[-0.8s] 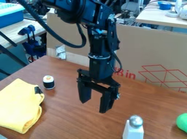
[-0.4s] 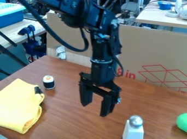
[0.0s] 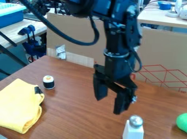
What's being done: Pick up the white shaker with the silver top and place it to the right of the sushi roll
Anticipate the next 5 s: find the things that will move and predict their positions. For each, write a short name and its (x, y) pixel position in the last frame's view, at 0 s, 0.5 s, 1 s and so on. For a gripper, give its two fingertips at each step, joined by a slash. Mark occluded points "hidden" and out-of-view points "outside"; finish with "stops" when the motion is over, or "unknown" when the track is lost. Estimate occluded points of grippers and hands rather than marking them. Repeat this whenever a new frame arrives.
white shaker with silver top: (134, 133) (134, 133) (134, 133) (132, 132) (130, 131) (116, 107) (102, 84) (85, 77) (75, 80) (76, 84) (75, 87)
black robot gripper: (101, 99)/(119, 113) (119, 102)/(137, 120) (123, 110)/(141, 128) (125, 115)/(139, 129) (124, 117)/(134, 127) (110, 93)/(120, 102) (96, 70)/(105, 77) (79, 64)/(88, 69) (69, 69)/(78, 73) (71, 72)/(80, 77) (68, 77)/(78, 81)

